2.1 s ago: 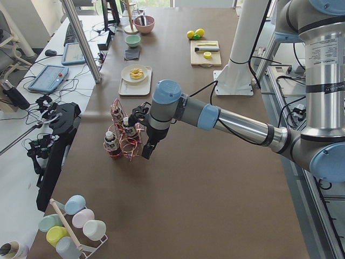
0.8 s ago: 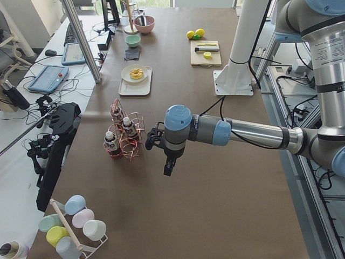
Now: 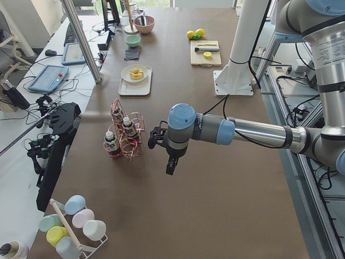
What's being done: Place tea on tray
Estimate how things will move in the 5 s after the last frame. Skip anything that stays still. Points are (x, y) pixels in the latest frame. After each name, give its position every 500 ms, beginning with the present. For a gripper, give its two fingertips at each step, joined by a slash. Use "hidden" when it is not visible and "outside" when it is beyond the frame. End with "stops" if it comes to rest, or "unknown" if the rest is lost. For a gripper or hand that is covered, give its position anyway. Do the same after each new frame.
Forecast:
robot's left gripper: (171, 172)/(177, 155) (169, 171)/(176, 153) (168, 168)/(175, 151) (165, 164)/(173, 147) (153, 148)/(161, 132) (135, 130)/(144, 116) (127, 124)/(135, 111) (126, 122)/(133, 110) (126, 126)/(132, 114) (125, 125)/(131, 114) (125, 125)/(130, 116)

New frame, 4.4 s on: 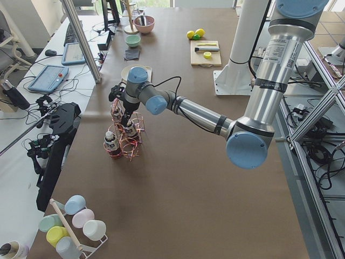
tea bottle with white cap: (130, 130) (130, 129) (130, 128) (130, 124) (134, 113) (140, 99) (151, 84) (164, 77) (176, 72) (180, 73) (183, 74)
tea bottle with white cap: (112, 145) (112, 145) (112, 145) (113, 145) (117, 144) stops
robot's left gripper: (125, 125)/(131, 114) (125, 125)/(130, 116) (126, 124)/(129, 118) (124, 118)/(126, 113) (128, 102)/(130, 98) (136, 89)/(138, 85) (146, 73)/(147, 69) (162, 62)/(163, 59) (175, 63)/(176, 60) (180, 63)/(181, 60) (181, 64)/(181, 61)

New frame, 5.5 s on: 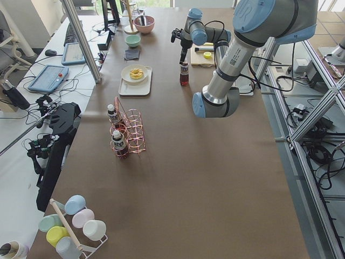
tea bottle with white cap: (184, 74) (184, 74) (184, 74) (184, 74) (184, 74) (184, 74) (184, 74) (184, 74) (182, 72) (180, 71) (177, 69)
robot's left gripper: (180, 64)/(182, 57) (172, 64)/(174, 55) (156, 77)/(160, 67) (142, 98)/(149, 86) (140, 106)/(147, 94) (140, 105)/(147, 93) stops
robot's right gripper: (177, 0)/outside (170, 2)/outside (168, 13)/(168, 11) (174, 36)/(175, 33) (178, 52)/(179, 47) (180, 60)/(181, 54) (182, 64)/(182, 58) (182, 64)/(183, 61) (183, 64)/(183, 60) (183, 64)/(183, 62) (176, 60)/(176, 57)

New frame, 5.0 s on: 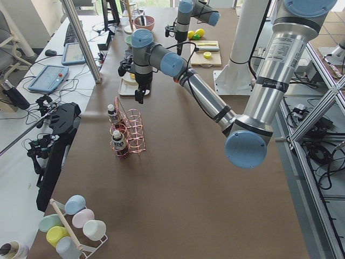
tea bottle with white cap: (178, 69) (155, 67) (139, 68) (136, 74) (133, 79) stops
robot's left gripper: (141, 103)/(148, 90) (143, 108)/(149, 94) (148, 130)/(153, 114) (154, 138)/(158, 120) (157, 140)/(160, 122) (158, 141)/(162, 123) (161, 142)/(164, 123) (160, 146)/(163, 127) (156, 150)/(159, 131) (149, 150)/(153, 132) (152, 153)/(156, 136)
robot's right gripper: (177, 60)/(177, 58) (155, 58)/(156, 55) (133, 61)/(134, 58) (128, 68)/(129, 65) (130, 70)/(131, 68) (129, 71)/(131, 65) (129, 59)/(131, 52) (130, 32)/(130, 26) (143, 12)/(142, 7) (161, 4)/outside outside

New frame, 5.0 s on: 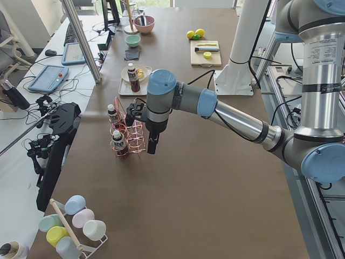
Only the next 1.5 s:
robot's left gripper: (152, 153)/(156, 135) (152, 158)/(156, 140) (152, 167)/(156, 149) (155, 172)/(158, 153)

